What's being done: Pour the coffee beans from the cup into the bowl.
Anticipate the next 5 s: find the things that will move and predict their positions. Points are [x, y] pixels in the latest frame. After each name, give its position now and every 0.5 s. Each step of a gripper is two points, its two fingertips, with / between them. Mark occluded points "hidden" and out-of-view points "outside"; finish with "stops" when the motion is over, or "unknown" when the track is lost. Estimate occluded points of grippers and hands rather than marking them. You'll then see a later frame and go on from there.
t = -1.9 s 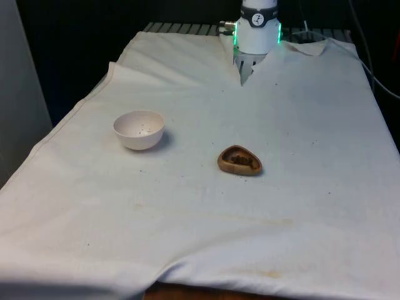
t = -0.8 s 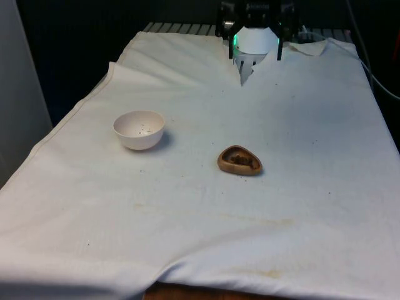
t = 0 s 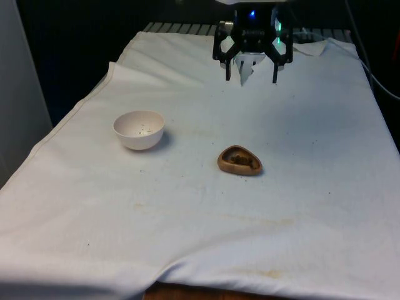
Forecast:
black robot gripper: [227, 80]/[274, 82] [227, 91]/[273, 96] [227, 105]/[270, 112] [226, 121]/[267, 129] [224, 134]/[263, 145] [211, 133]/[248, 145] [206, 134]/[241, 149] [204, 138]/[237, 154] [203, 140]/[235, 157] [208, 147]/[227, 158] [213, 151]/[219, 155]

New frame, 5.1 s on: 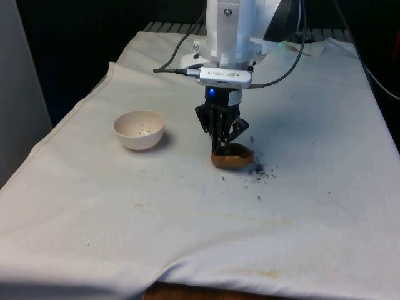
brown wooden cup: [232, 156] [231, 154] [226, 137] [217, 120] [200, 105] [179, 92] [159, 83] [143, 77] [131, 74] [123, 74] [116, 75]
black robot gripper: [214, 152]/[217, 154] [213, 150]/[217, 152] [208, 132]/[212, 135] [199, 116]/[203, 118] [182, 101]/[186, 104] [162, 88]/[166, 90] [144, 78]/[148, 80] [128, 72]/[132, 74] [117, 67]/[121, 69] [110, 65]/[113, 68] [104, 66]/[108, 69]

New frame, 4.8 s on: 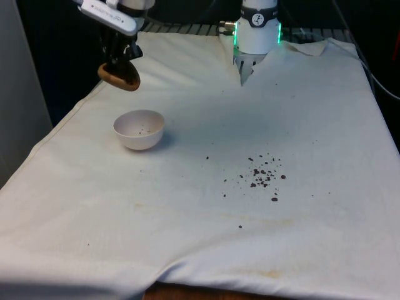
brown wooden cup: [119, 75] [112, 76] [108, 73] [103, 70] [102, 68] [113, 71] [119, 75] [119, 76] [120, 73] [126, 72] [126, 65]
black robot gripper: [106, 66]/[110, 69] [101, 66]/[104, 68] [97, 62]/[101, 65] [93, 59]/[97, 61] [93, 56]/[97, 59] [104, 59]/[108, 62] [112, 62]/[116, 64] [113, 62]/[117, 64] [115, 59]/[119, 61] [122, 58]/[126, 59] [122, 50]/[126, 52]

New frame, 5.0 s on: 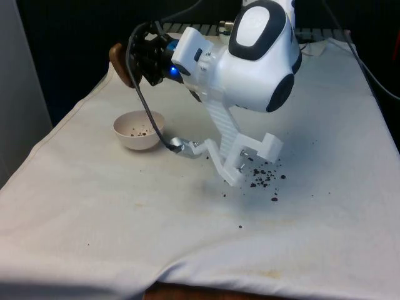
brown wooden cup: [126, 65] [127, 56] [129, 47] [128, 45] [126, 43] [125, 41] [125, 41] [123, 29] [123, 20] [123, 18] [121, 9]
black robot gripper: [122, 50]/[126, 52] [124, 40]/[128, 42] [126, 32]/[130, 33] [125, 29]/[129, 30] [123, 27]/[127, 28] [123, 25]/[126, 26] [123, 24]/[126, 26] [121, 12]/[125, 13] [122, 3]/[126, 4] [123, 1]/[126, 2] [121, 0]/[125, 0]

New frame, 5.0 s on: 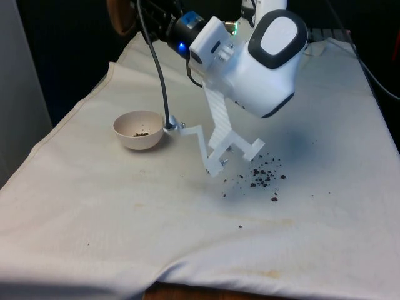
brown wooden cup: [121, 9] [124, 2] [130, 1] [136, 4] [143, 11] [150, 19] [157, 24] [165, 30] [173, 35] [178, 42] [183, 49]
black robot gripper: [121, 0]/[125, 0] [124, 0]/[128, 0] [129, 0]/[133, 0] [135, 1]/[139, 1] [141, 3]/[145, 4] [147, 4]/[151, 6] [154, 9]/[158, 11] [161, 15]/[165, 17] [169, 21]/[173, 23] [173, 29]/[177, 31] [178, 36]/[182, 38]

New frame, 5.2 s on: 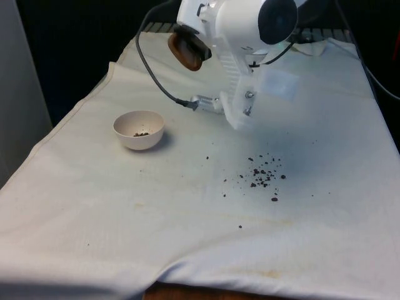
brown wooden cup: [186, 51] [191, 55] [196, 59] [201, 63] [208, 78] [214, 87] [214, 97] [215, 106] [217, 115] [221, 119] [224, 123]
black robot gripper: [181, 39]/[184, 41] [185, 43]/[189, 45] [189, 47]/[194, 49] [194, 51]/[198, 54] [201, 66]/[205, 69] [206, 75]/[210, 78] [206, 86]/[211, 88] [206, 96]/[210, 98] [207, 105]/[212, 108] [210, 110]/[215, 113] [213, 115]/[218, 117]

